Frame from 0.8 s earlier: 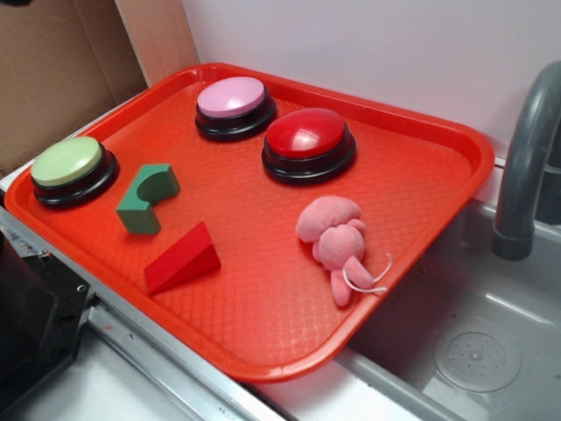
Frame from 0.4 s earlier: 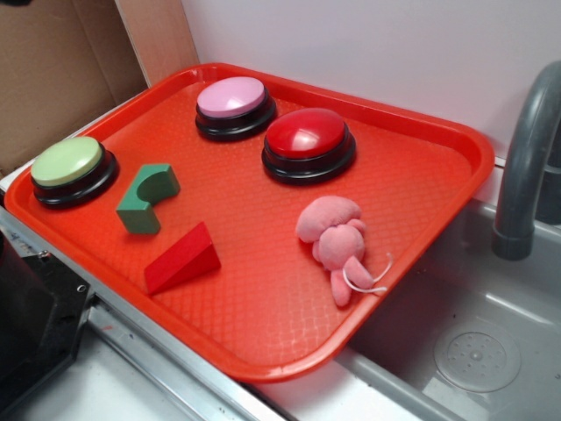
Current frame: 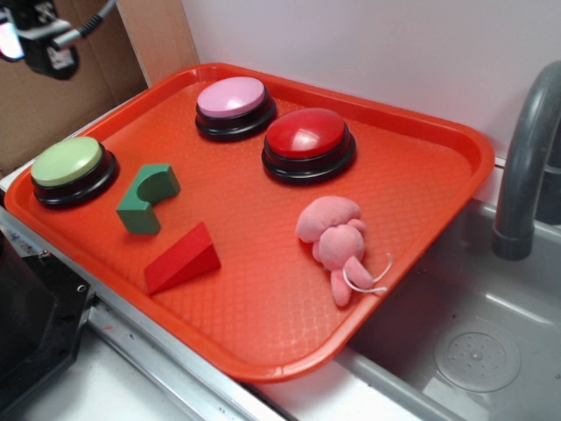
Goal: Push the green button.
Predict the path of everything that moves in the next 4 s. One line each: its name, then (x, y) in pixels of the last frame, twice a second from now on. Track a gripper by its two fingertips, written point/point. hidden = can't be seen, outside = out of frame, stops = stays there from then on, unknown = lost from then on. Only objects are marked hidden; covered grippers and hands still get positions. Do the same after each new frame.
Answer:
robot's right gripper: (23, 55)/(64, 70) (59, 116)/(91, 138) (62, 140)/(89, 167) (61, 140)/(86, 167) (37, 113)/(65, 139) (36, 100)/(65, 126) (40, 94)/(69, 118) (34, 86)/(65, 108) (33, 77)/(64, 100)

